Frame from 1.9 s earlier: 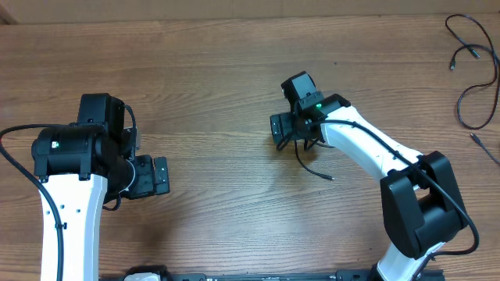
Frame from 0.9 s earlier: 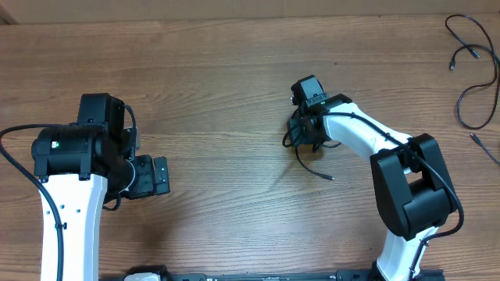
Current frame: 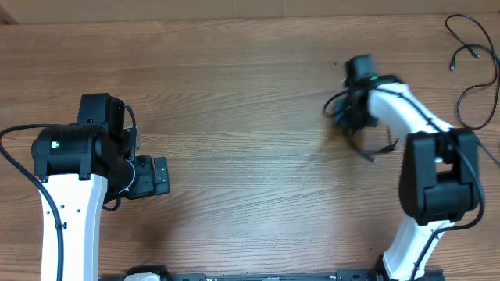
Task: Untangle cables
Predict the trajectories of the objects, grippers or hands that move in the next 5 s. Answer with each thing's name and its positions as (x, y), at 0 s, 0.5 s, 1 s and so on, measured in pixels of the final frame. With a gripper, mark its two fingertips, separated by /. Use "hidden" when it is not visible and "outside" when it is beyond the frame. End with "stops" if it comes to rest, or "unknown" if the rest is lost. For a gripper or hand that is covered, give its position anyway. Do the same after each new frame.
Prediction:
short black cable: (356, 125) (390, 107) (397, 104) stops
robot's right gripper: (350, 119)/(350, 119) (400, 94)/(405, 95) (369, 73)/(404, 81) (361, 83)/(404, 92) (373, 136)/(417, 147) (396, 181)/(442, 191) (394, 186)/(440, 196) (393, 186)/(439, 196) (385, 177)/(429, 187) (409, 157)/(456, 160) (421, 154)/(468, 157)

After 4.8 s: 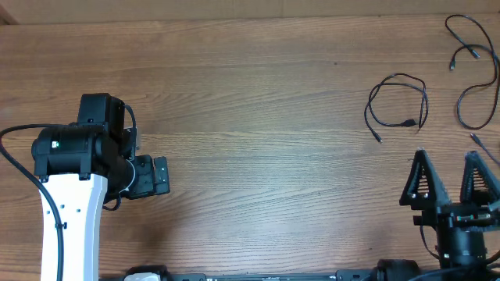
robot's left gripper: (119, 195)/(165, 186) (119, 195)/(165, 186) (119, 195)/(165, 186) (119, 195)/(165, 186) (119, 195)/(165, 186) (119, 195)/(165, 186) (119, 195)/(165, 186) (119, 195)/(165, 186) (123, 158)/(168, 150) (105, 176)/(158, 175) (102, 225)/(157, 226)
robot's right gripper: (423, 152)/(471, 153) (403, 151)/(444, 156) (381, 153)/(417, 160) (380, 153)/(415, 160) (380, 153)/(416, 160) (377, 155)/(420, 158) stops

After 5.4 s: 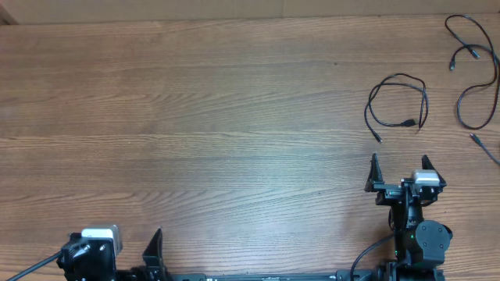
robot's left gripper: (104, 230)/(159, 231) (98, 265)/(156, 268) outside (97, 224)/(155, 227) (132, 168)/(177, 171) (141, 164)/(182, 166) stops

